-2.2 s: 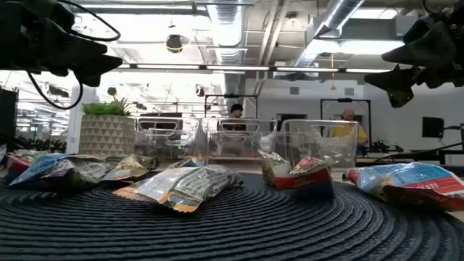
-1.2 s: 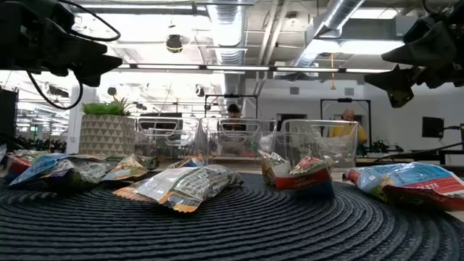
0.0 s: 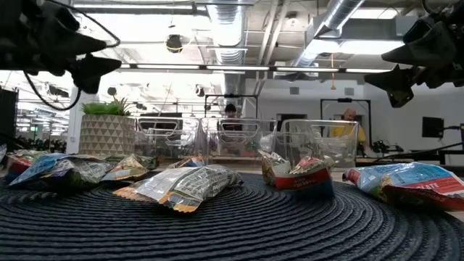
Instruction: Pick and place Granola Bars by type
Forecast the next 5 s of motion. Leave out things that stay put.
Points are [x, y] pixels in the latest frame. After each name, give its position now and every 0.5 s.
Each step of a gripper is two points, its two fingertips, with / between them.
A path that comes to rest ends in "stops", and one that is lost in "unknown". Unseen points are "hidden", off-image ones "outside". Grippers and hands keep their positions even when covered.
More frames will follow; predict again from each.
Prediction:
orange and blue granola bar: [117, 165] [117, 165] [117, 165] [117, 165] [117, 165] [117, 165] [117, 165] [127, 156] [168, 120] [194, 60] [197, 48]
robot's left gripper: [122, 66]/[108, 48] [122, 78]/[114, 56] [137, 70]/[126, 54] [124, 117]/[113, 105] [106, 149]/[104, 147] [104, 167]/[100, 170] [102, 168]/[99, 170] [113, 166]/[113, 166] [167, 130]/[168, 128] [201, 62]/[203, 57] [199, 57]/[201, 52]

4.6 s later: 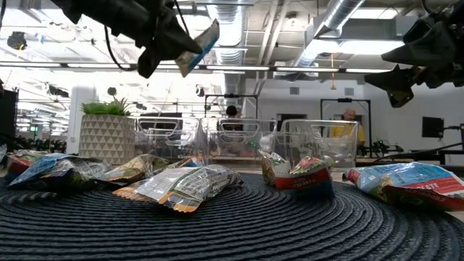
orange and blue granola bar: [198, 48] [196, 48] [186, 71] [176, 93] [165, 116] [162, 132] [161, 151] [161, 159] stops
robot's left gripper: [200, 56]/[202, 51] [199, 58]/[201, 54] [186, 81]/[189, 78] [175, 95]/[178, 93] [161, 127]/[163, 127] [154, 144]/[155, 144] [153, 144]/[156, 144] [166, 130]/[170, 130] [194, 79]/[198, 74] [210, 25]/[210, 15] [184, 34]/[174, 24]

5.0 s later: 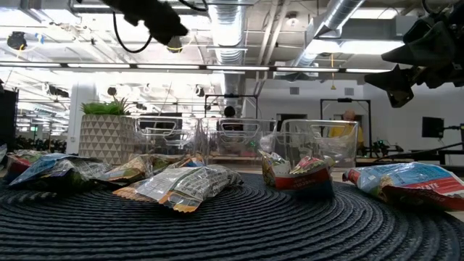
red, green and blue granola bar: [30, 165] [30, 165] [30, 165] [30, 165] [23, 166] [41, 151] [91, 110] [198, 22] [222, 5] [225, 14] [220, 37]
robot's left gripper: [184, 34]/[174, 24] [90, 67]/[62, 57] [64, 112]/[32, 106] [53, 172]/[18, 172] [38, 174]/[8, 173] [22, 170]/[19, 170] [97, 115]/[94, 114] [221, 8]/[221, 7] outside [237, 12]/[237, 11] [222, 50]/[223, 49]

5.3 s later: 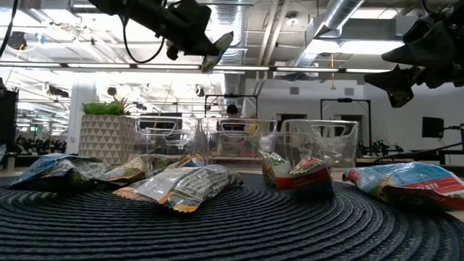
red, green and blue granola bar: [218, 51] [228, 67] [240, 99] [232, 133] [233, 138] [236, 152] [239, 159] stops
robot's left gripper: [218, 54]/[219, 54] [231, 69]/[232, 69] [241, 103]/[242, 103] [231, 135]/[231, 135] [232, 135]/[232, 135] [233, 134]/[235, 134] [240, 110]/[242, 110] [238, 59]/[241, 56] [238, 49]/[240, 46] [218, 53]/[215, 50] [155, 41]/[138, 38]

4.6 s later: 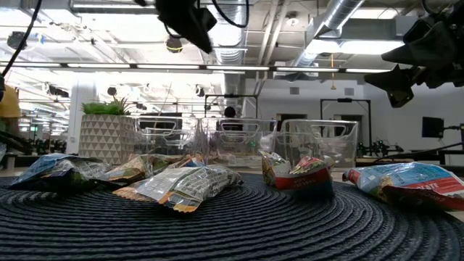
orange and white granola bar: [135, 170] [135, 170] [135, 170] [135, 170] [136, 170] [144, 170] [141, 171] [153, 162] [243, 78] [263, 47] [271, 33]
robot's left gripper: [207, 51]/[201, 47] [148, 38]/[130, 35] [145, 45]/[126, 45] [145, 121]/[107, 127] [156, 147]/[122, 159] [171, 167]/[142, 180] [155, 175]/[136, 182] [167, 164]/[160, 167] [248, 81]/[245, 82] [294, 3]/[294, 0] [271, 47]/[272, 46]

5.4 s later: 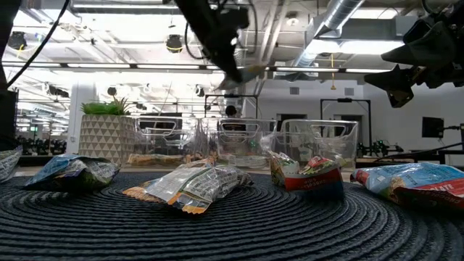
orange and white granola bar: [241, 78] [193, 104] [175, 110] [169, 121] [164, 139] [160, 155] stops
robot's left gripper: [236, 85]/[237, 85] [185, 108]/[185, 108] [171, 111]/[172, 111] [164, 125]/[165, 125] [160, 149]/[160, 149] [159, 151]/[161, 151] [165, 143]/[168, 143] [187, 105]/[190, 103] [215, 56]/[211, 48] [216, 22]/[201, 18] [194, 37]/[174, 39]

